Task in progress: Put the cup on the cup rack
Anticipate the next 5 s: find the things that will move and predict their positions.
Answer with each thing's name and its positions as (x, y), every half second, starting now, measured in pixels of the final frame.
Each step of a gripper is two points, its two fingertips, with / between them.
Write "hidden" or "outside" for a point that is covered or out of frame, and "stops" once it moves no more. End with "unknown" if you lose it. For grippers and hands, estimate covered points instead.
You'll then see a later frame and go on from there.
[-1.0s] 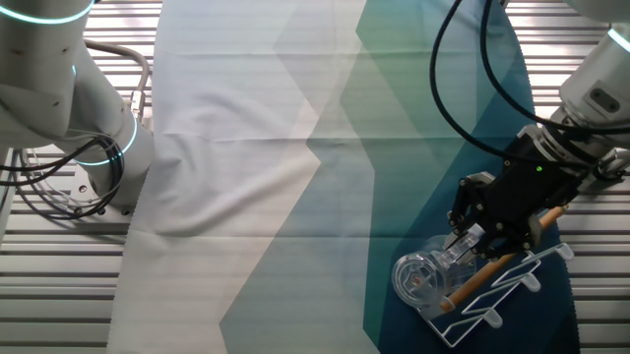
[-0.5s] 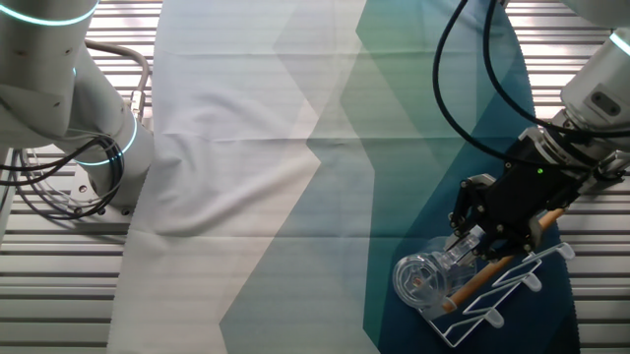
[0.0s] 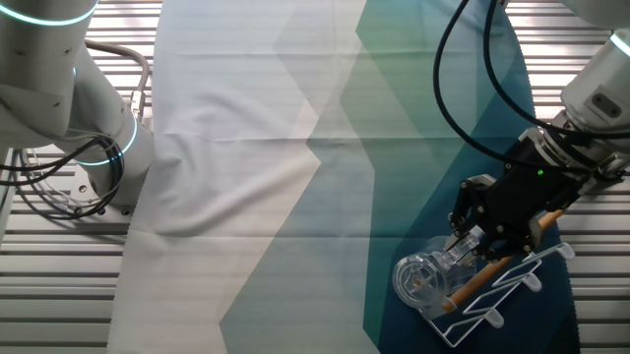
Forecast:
clear glass mug: (432, 275) (431, 268) (429, 262) stops
gripper: (452, 250)/(460, 258) (451, 248)/(461, 259) (447, 243)/(467, 264) (444, 234)/(464, 256) (437, 227)/(456, 250) (419, 213)/(435, 236) (396, 204)/(401, 217) (373, 192)/(378, 204) (363, 172)/(367, 183) (360, 162)/(362, 174) (355, 163)/(357, 176)

